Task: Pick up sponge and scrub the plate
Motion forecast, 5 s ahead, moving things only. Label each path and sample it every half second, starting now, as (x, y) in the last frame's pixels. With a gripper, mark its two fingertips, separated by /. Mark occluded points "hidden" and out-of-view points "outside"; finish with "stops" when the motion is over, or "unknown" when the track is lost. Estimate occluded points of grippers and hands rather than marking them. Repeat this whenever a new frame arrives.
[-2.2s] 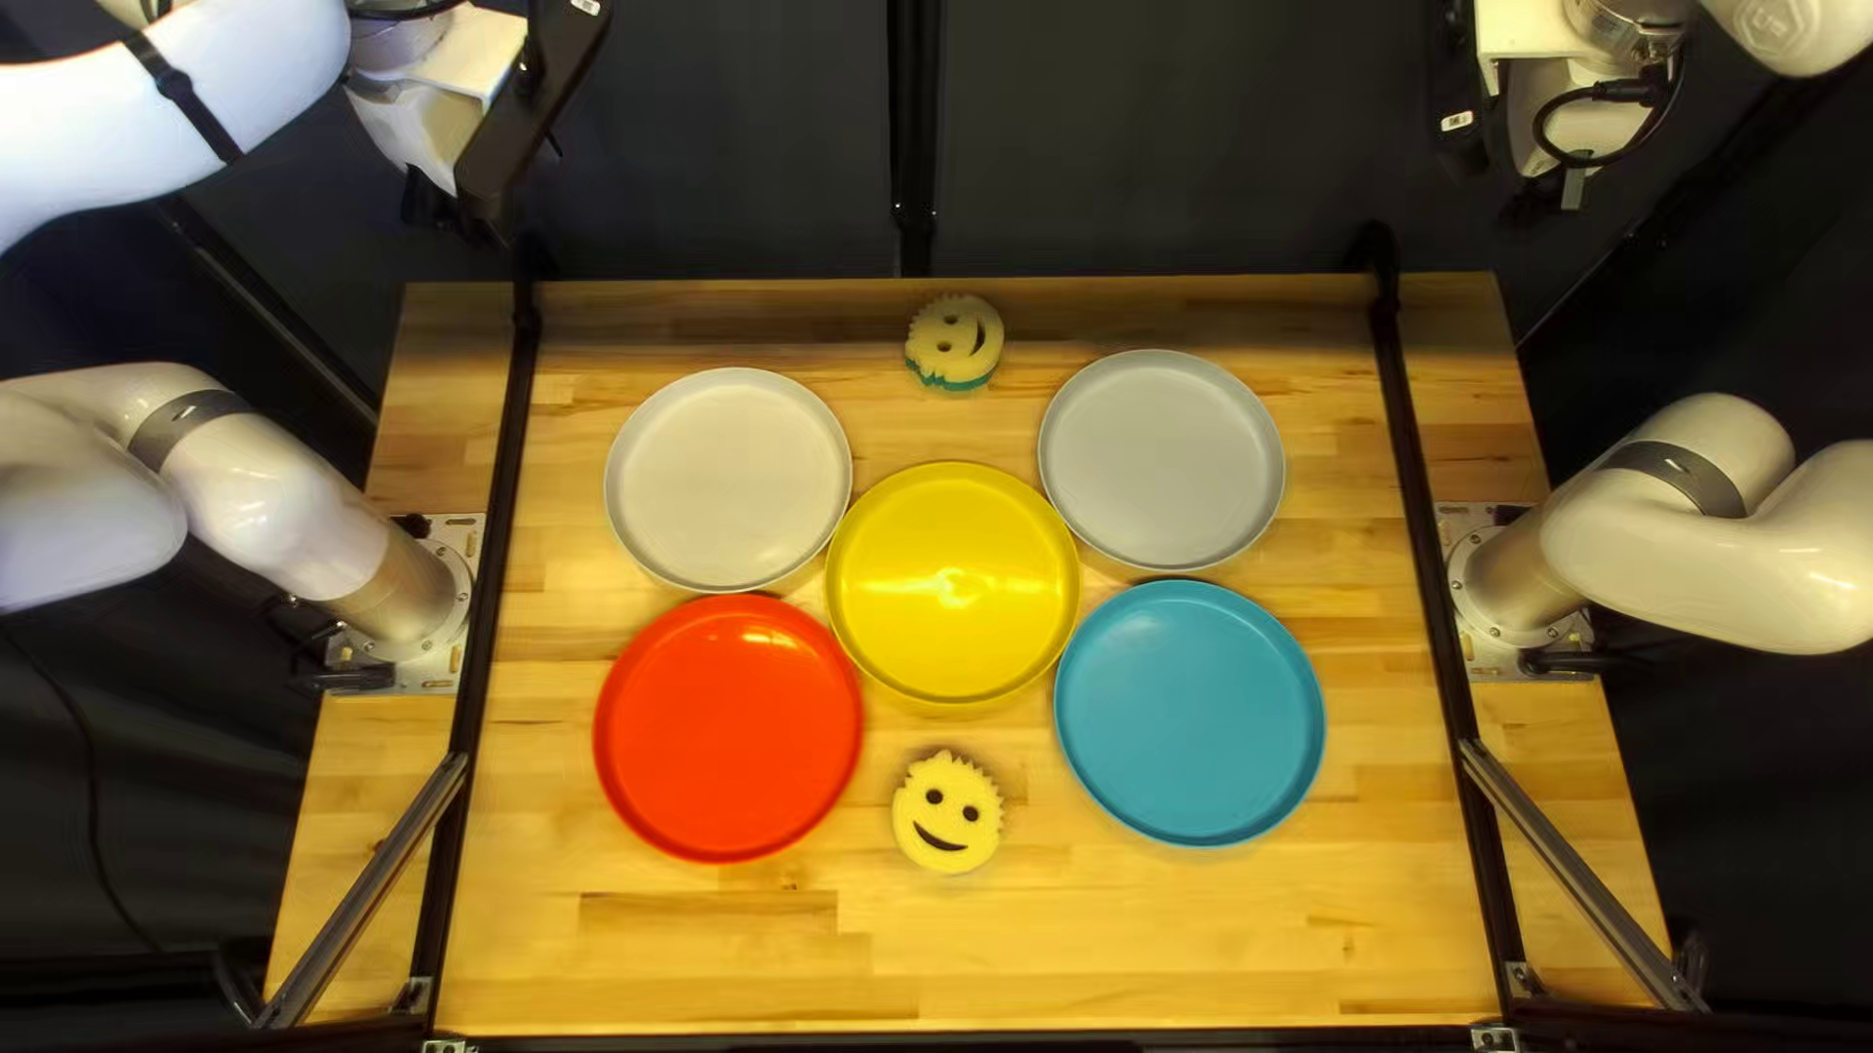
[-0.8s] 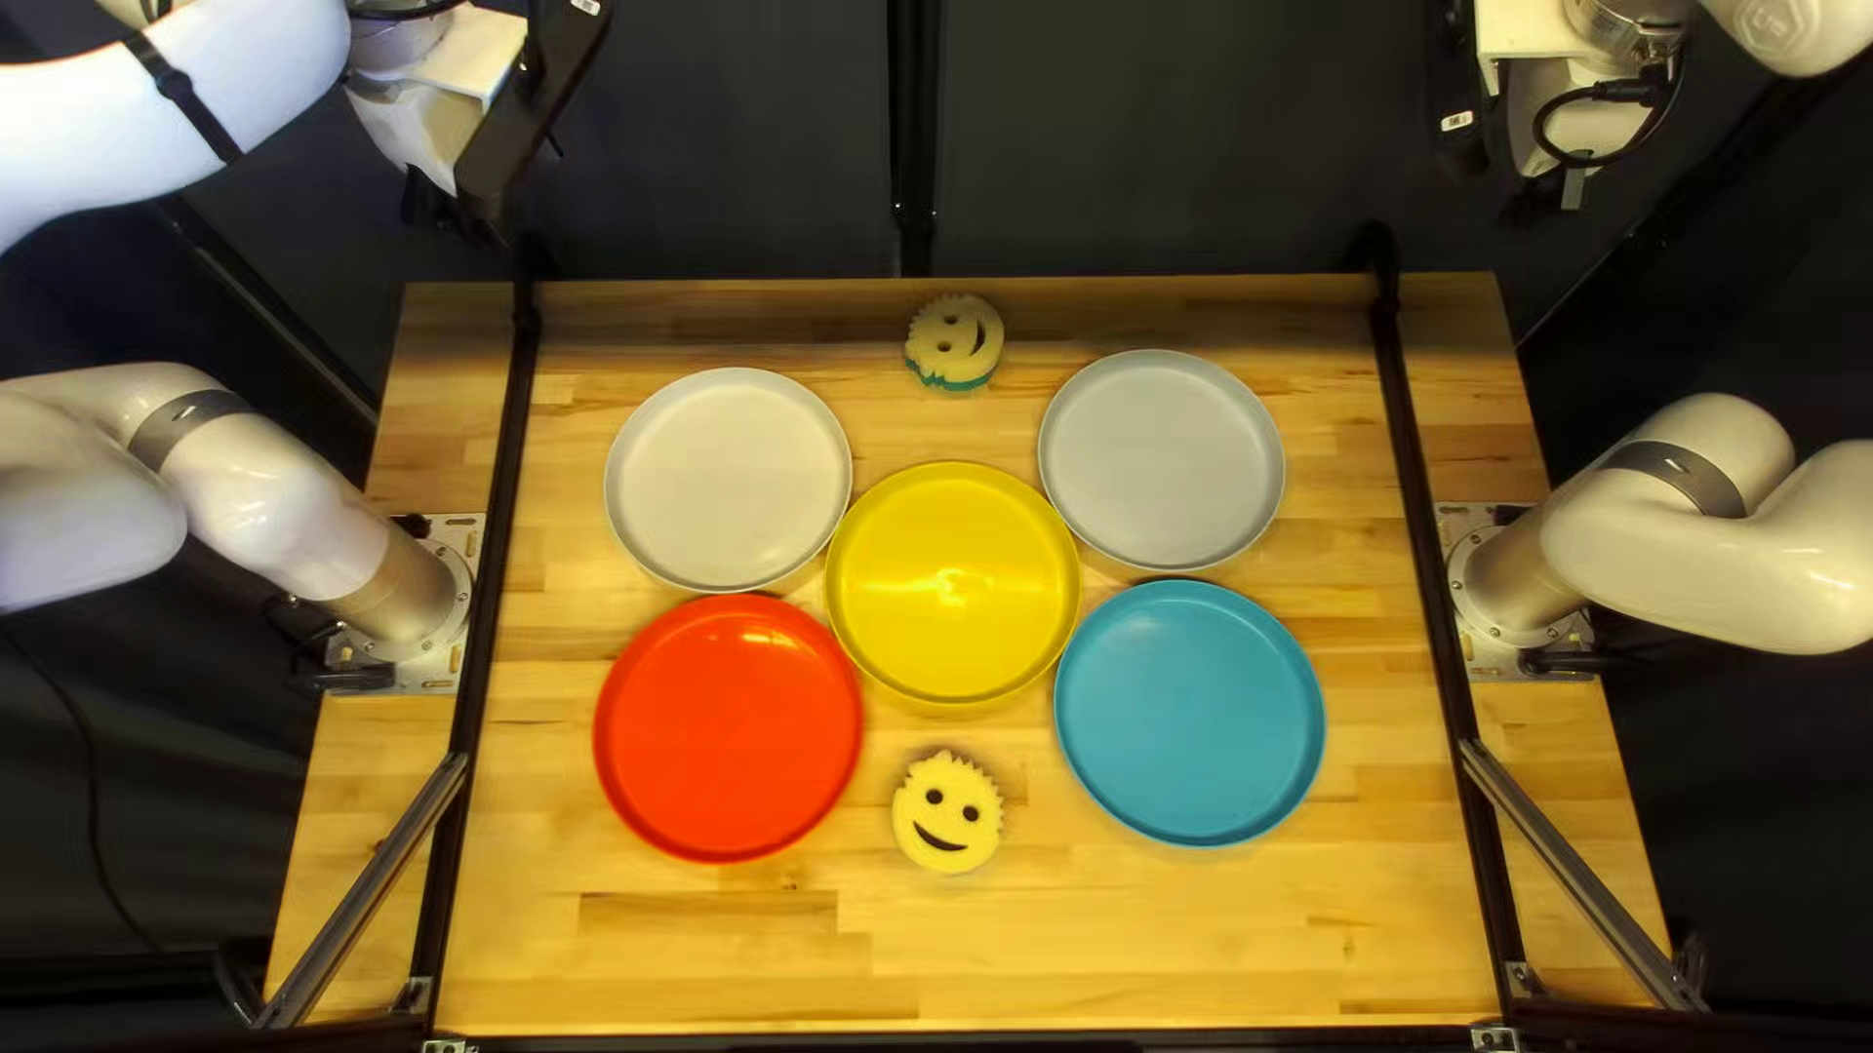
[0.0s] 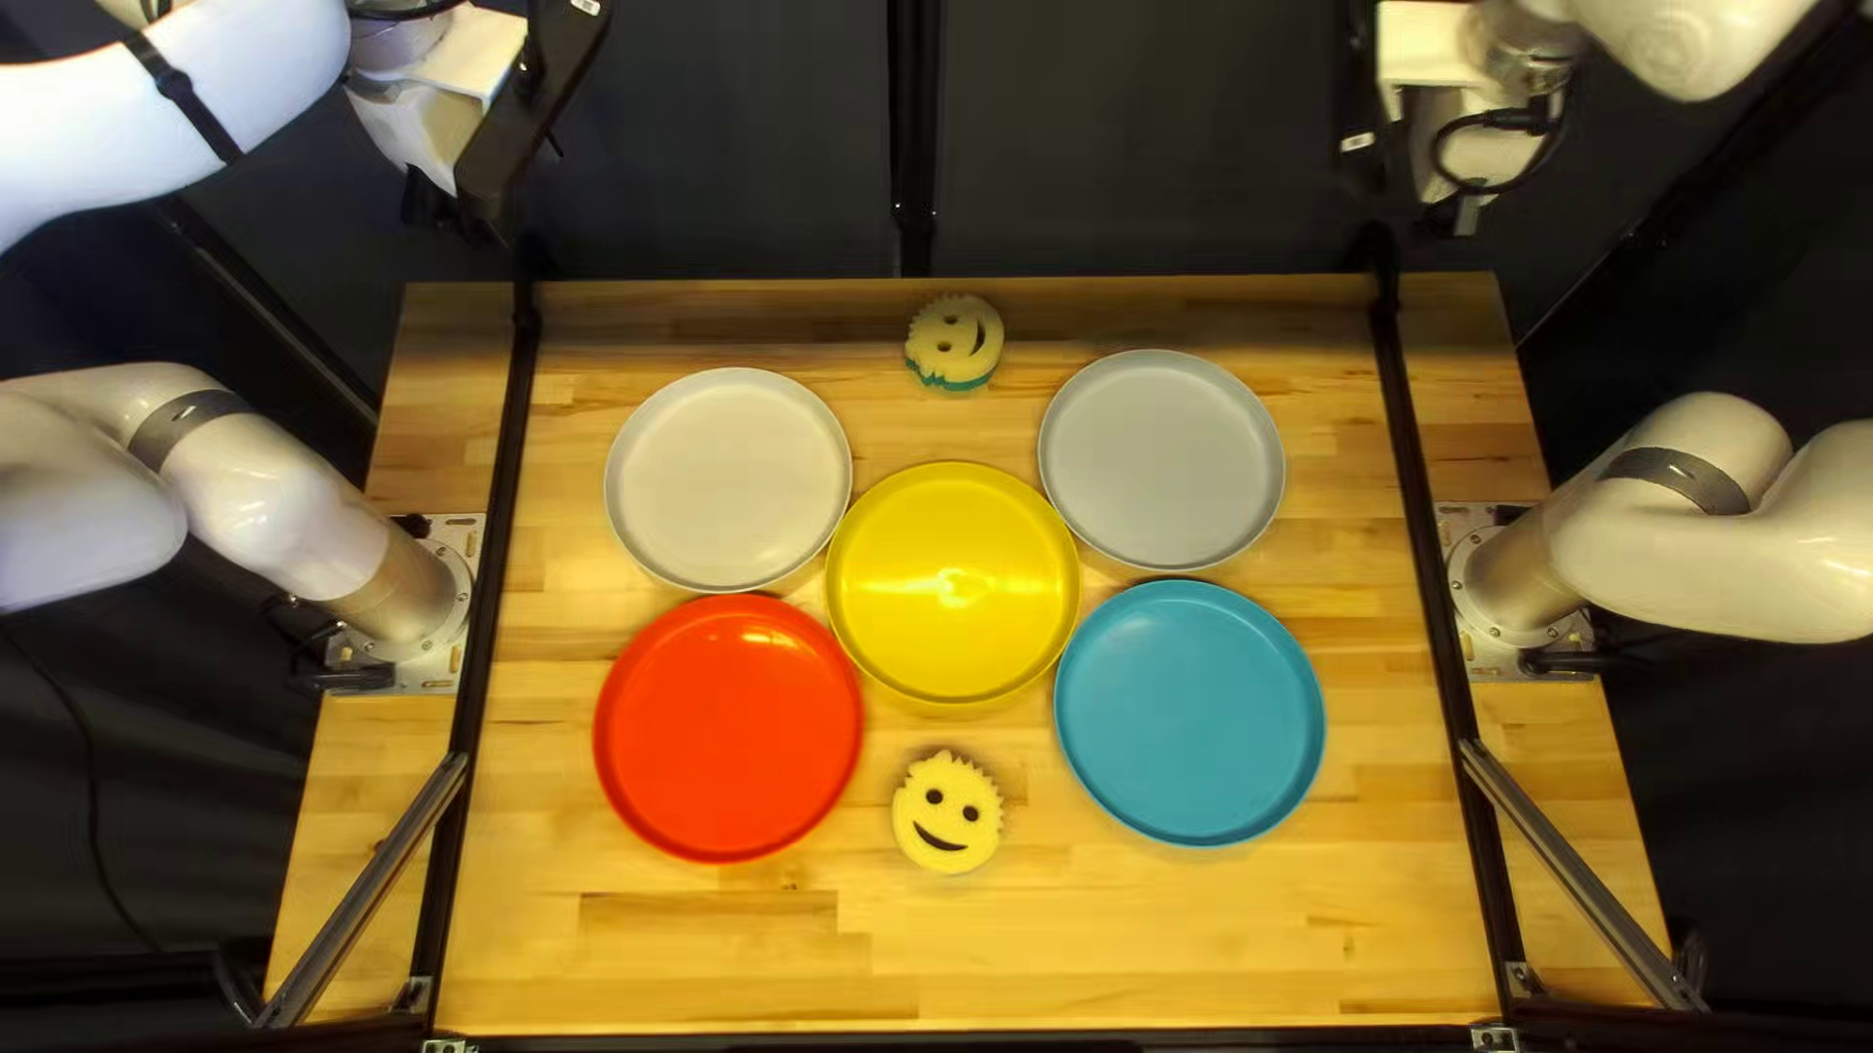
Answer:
yellow and teal smiley sponge: (954, 342) (954, 342) (954, 342) (954, 342) (954, 342) (954, 342) (954, 342) (954, 342) (954, 342) (959, 338) (989, 327)
robot's right gripper: (1422, 247)/(1420, 151) (1273, 280)/(1290, 202) (1263, 281)/(1280, 204) (1119, 269)/(1148, 197) (1085, 268)/(1116, 197) (1024, 285)/(1058, 222) (971, 318)/(1000, 257) (967, 322)/(994, 263) (963, 325)/(989, 268) (976, 304)/(976, 304) (1001, 284)/(1001, 284)

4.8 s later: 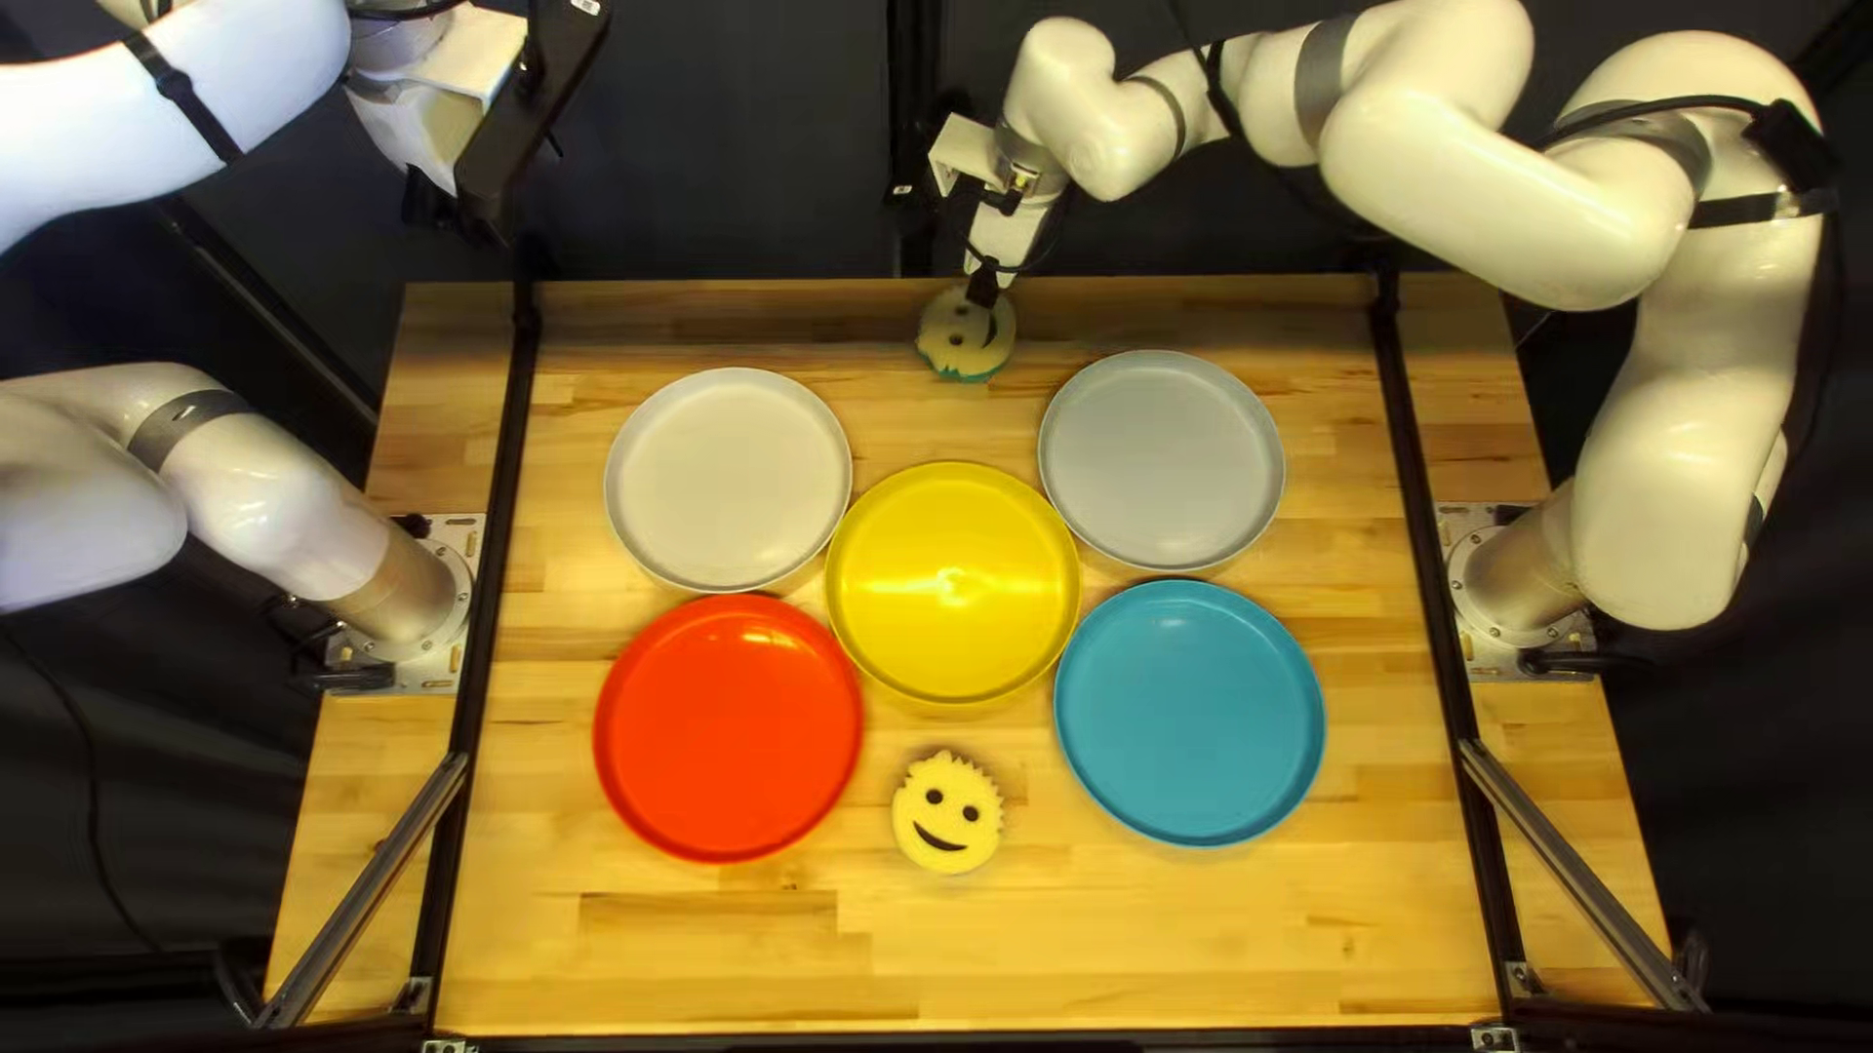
yellow and teal smiley sponge: (966, 333) (1039, 314) (1097, 354) (1107, 368) (1109, 402) (1118, 451) (1117, 453) (1111, 425) (1125, 450) (1147, 455) (1151, 411)
robot's right gripper: (988, 293)/(988, 293) (1062, 271)/(1062, 271) (1115, 315)/(1115, 315) (1126, 329)/(1126, 329) (1126, 354)/(1126, 354) (1139, 408)/(1139, 408) (1128, 422)/(1128, 422) (1124, 377)/(1124, 377) (1132, 407)/(1132, 407) (1160, 422)/(1160, 422) (1160, 361)/(1160, 361)

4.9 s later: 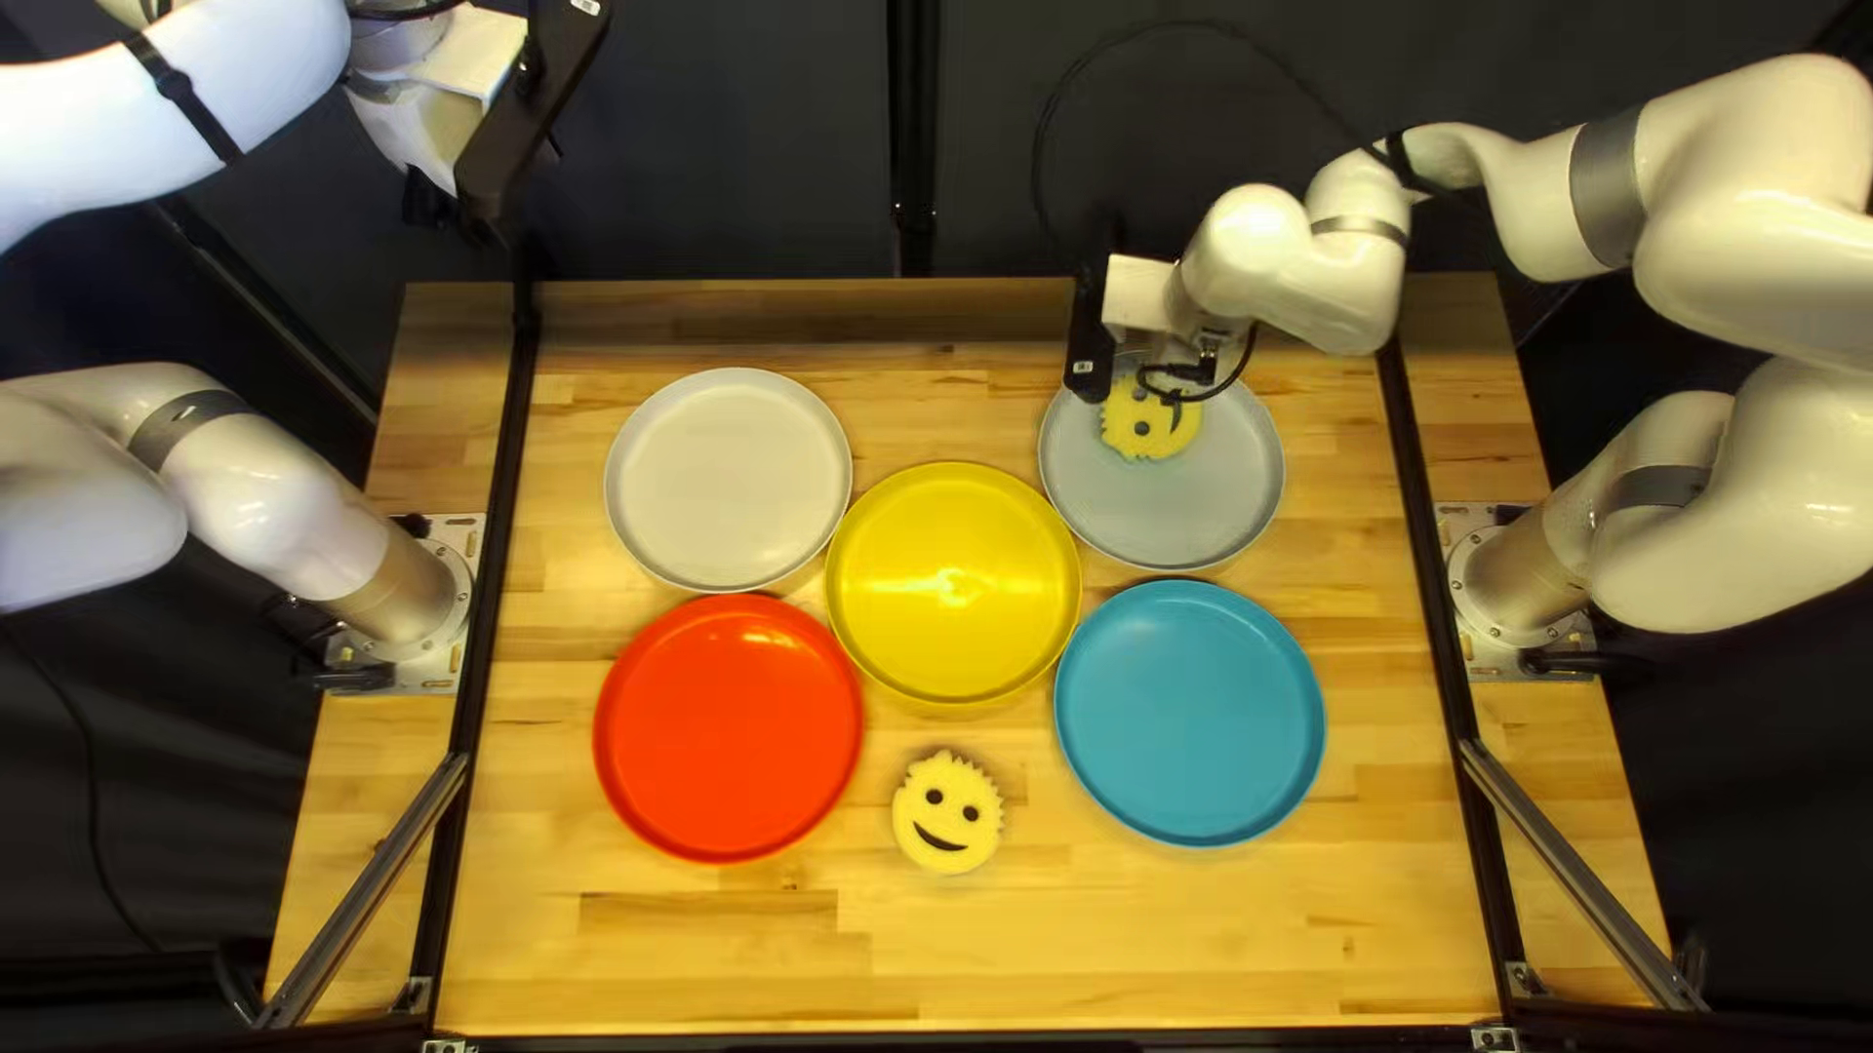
yellow and teal smiley sponge: (1150, 412) (1156, 401) (1182, 453) (1192, 444) (1196, 423) (1214, 450) (1217, 472) (1204, 444) (1189, 411) (1208, 441) (1206, 483)
robot's right gripper: (1162, 373)/(1162, 373) (1168, 357)/(1168, 357) (1194, 414)/(1194, 414) (1204, 401)/(1204, 401) (1198, 355)/(1198, 355) (1222, 394)/(1222, 394) (1220, 443)/(1220, 443) (1204, 395)/(1204, 395) (1189, 361)/(1189, 361) (1212, 400)/(1212, 400) (1204, 437)/(1204, 437)

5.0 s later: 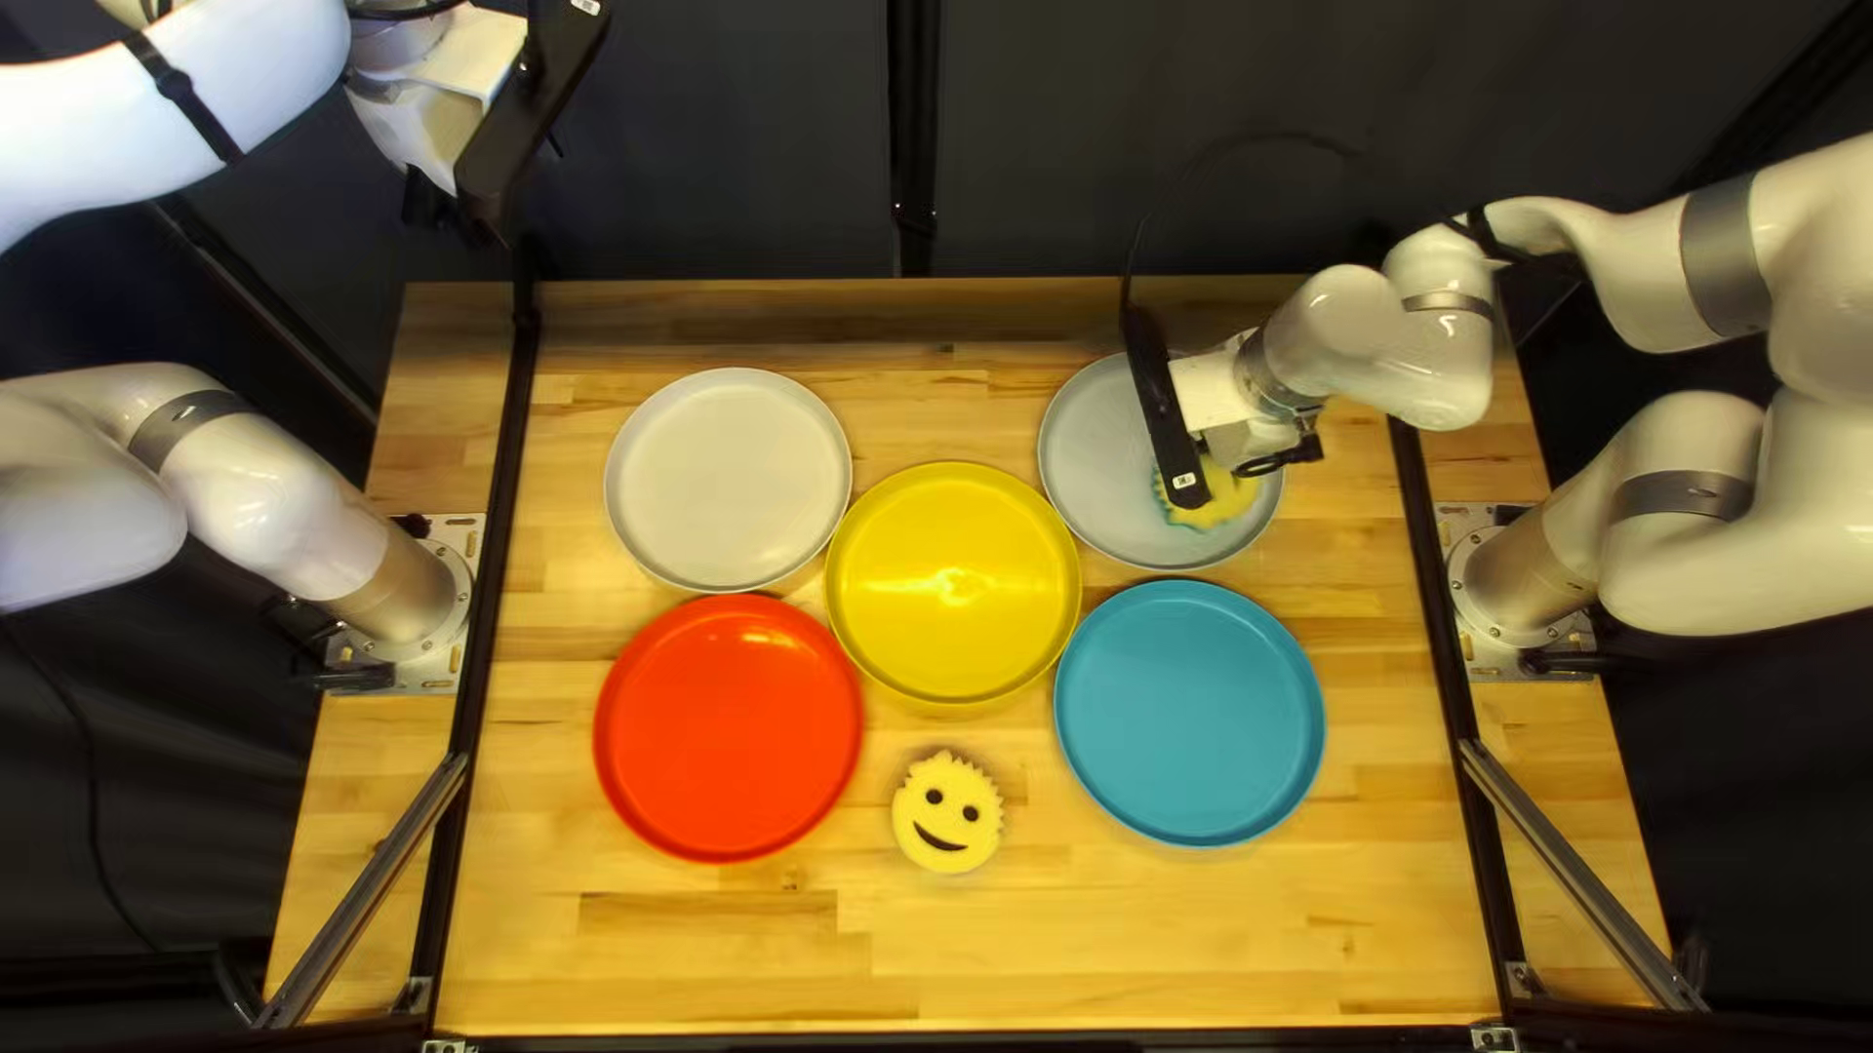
yellow and teal smiley sponge: (1206, 483) (1180, 439) (1182, 424) (1213, 454) (1184, 440) (1152, 430) (1141, 446) (1146, 473) (1156, 496) (1165, 527) (1162, 654)
robot's right gripper: (1204, 437)/(1204, 437) (1173, 379)/(1173, 379) (1180, 370)/(1180, 370) (1214, 412)/(1214, 412) (1187, 398)/(1187, 398) (1152, 372)/(1152, 372) (1135, 414)/(1135, 414) (1159, 428)/(1159, 428) (1167, 464)/(1167, 464) (1165, 477)/(1165, 477) (1152, 598)/(1152, 598)

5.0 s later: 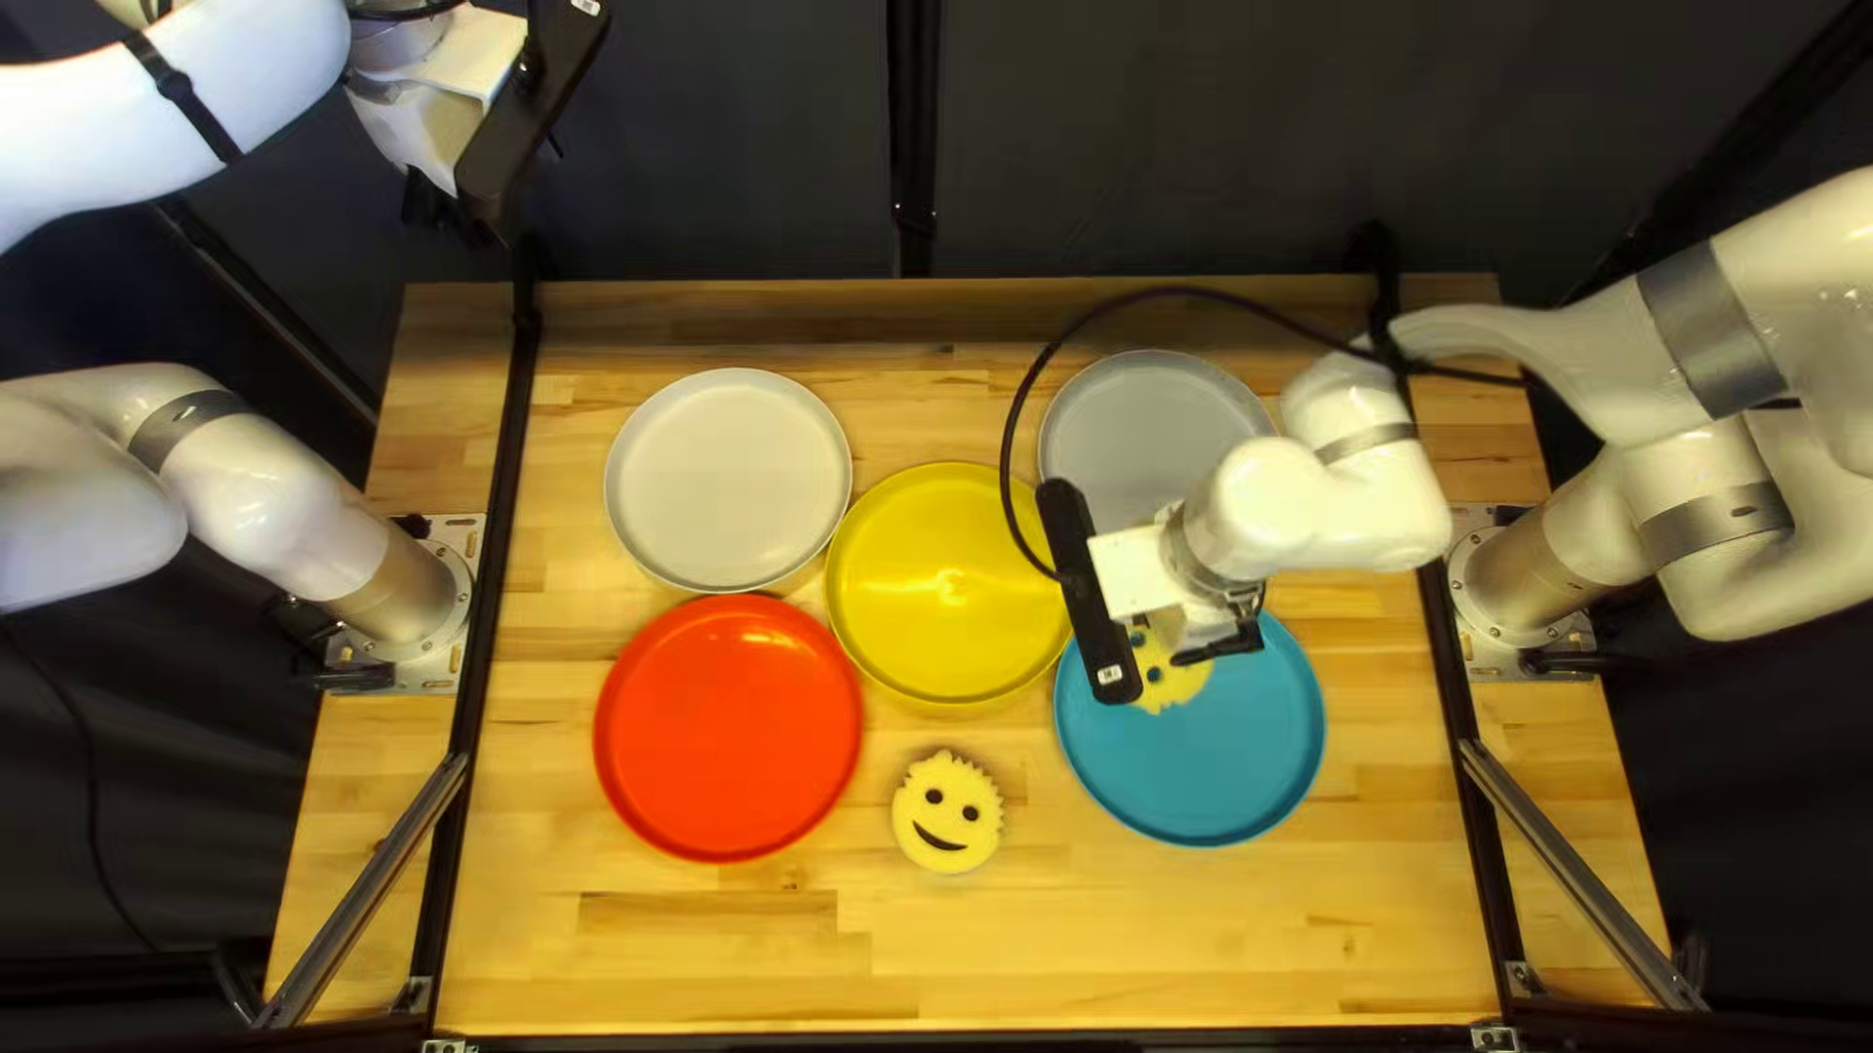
yellow and teal smiley sponge: (1162, 664) (1173, 683) (1169, 722) (1195, 761) (1196, 763) (1170, 729) (1149, 693) (1209, 726) (1216, 721) (1169, 681) (1158, 681)
robot's right gripper: (1152, 606)/(1152, 606) (1163, 625)/(1163, 625) (1147, 660)/(1147, 660) (1167, 704)/(1167, 704) (1180, 711)/(1180, 711) (1127, 667)/(1127, 667) (1136, 638)/(1136, 638) (1179, 684)/(1179, 684) (1220, 673)/(1220, 673) (1151, 625)/(1151, 625) (1151, 626)/(1151, 626)

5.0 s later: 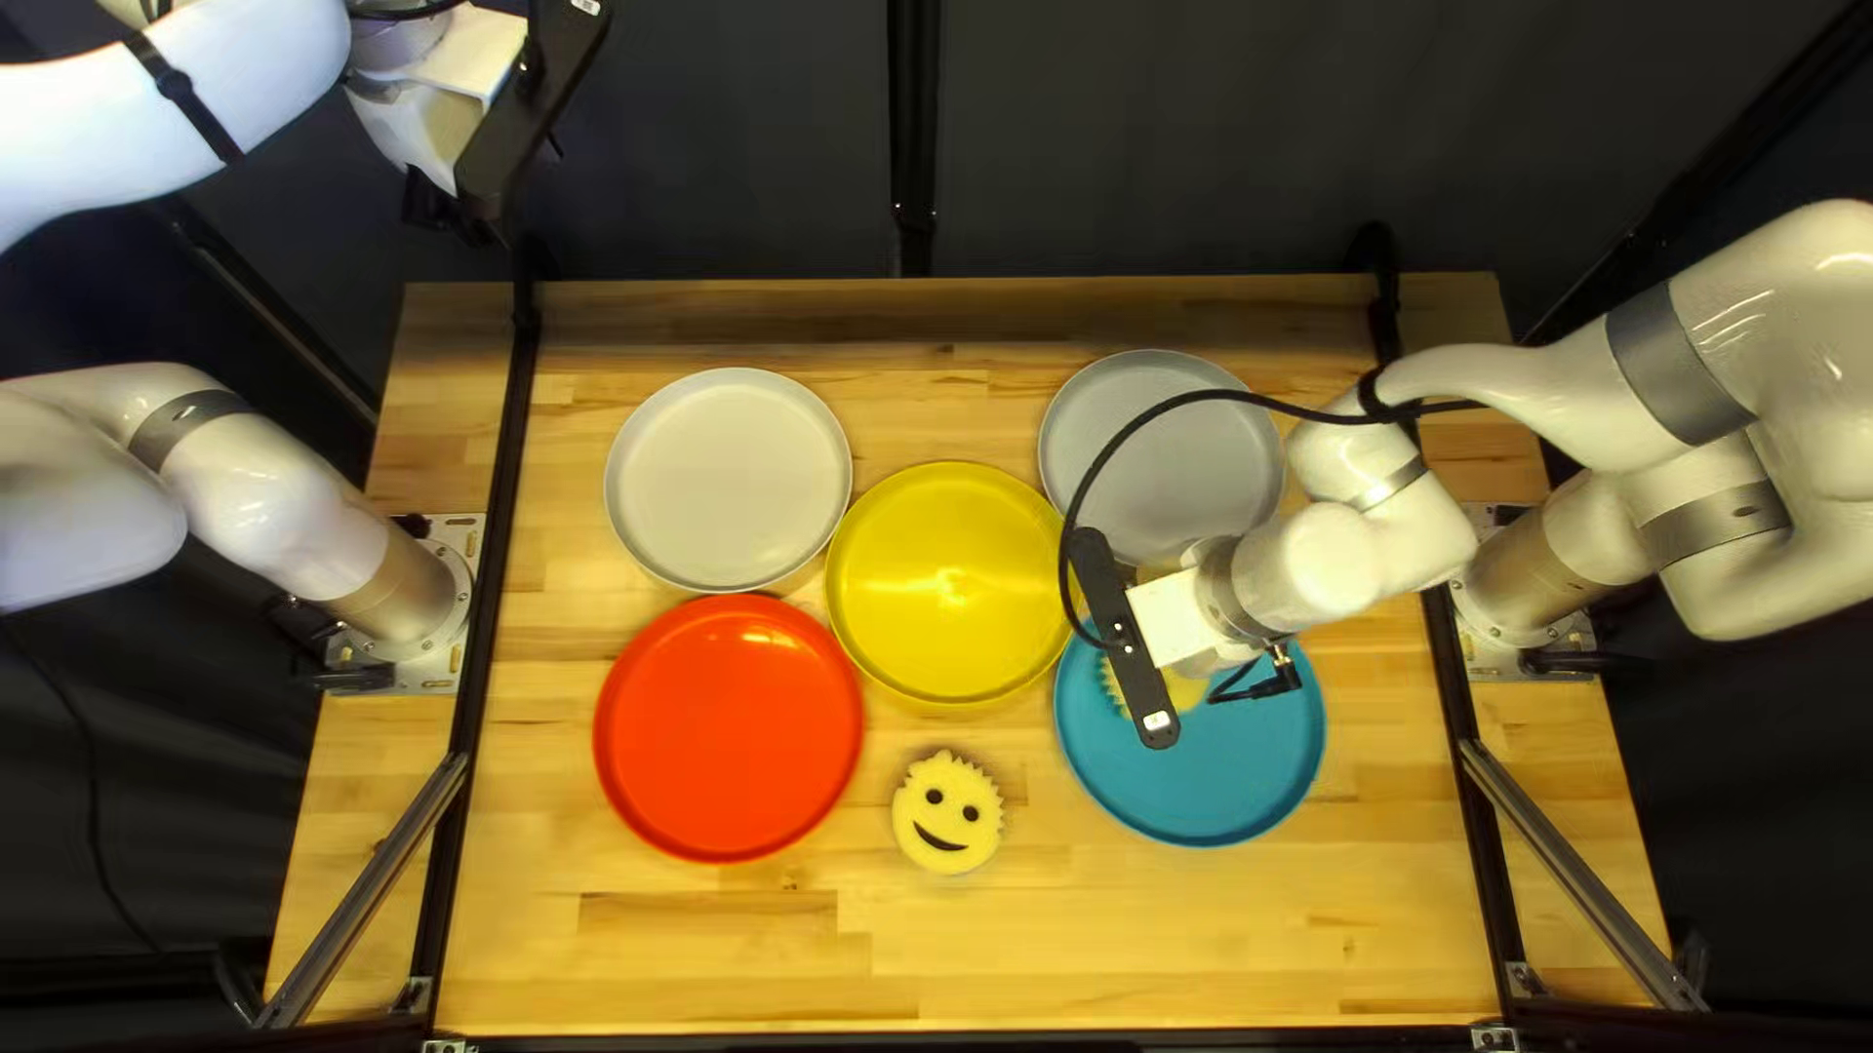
yellow and teal smiley sponge: (1153, 679) (1221, 704) (1229, 684) (1192, 655) (1211, 664) (1246, 719) (1212, 722) (1169, 669) (1150, 708) (1152, 699) (1161, 680)
robot's right gripper: (1148, 624)/(1148, 624) (1211, 650)/(1211, 650) (1221, 633)/(1221, 633) (1174, 598)/(1174, 598) (1205, 608)/(1205, 608) (1230, 672)/(1230, 672) (1190, 670)/(1190, 670) (1152, 613)/(1152, 613) (1132, 653)/(1132, 653) (1138, 688)/(1138, 688) (1139, 615)/(1139, 615)

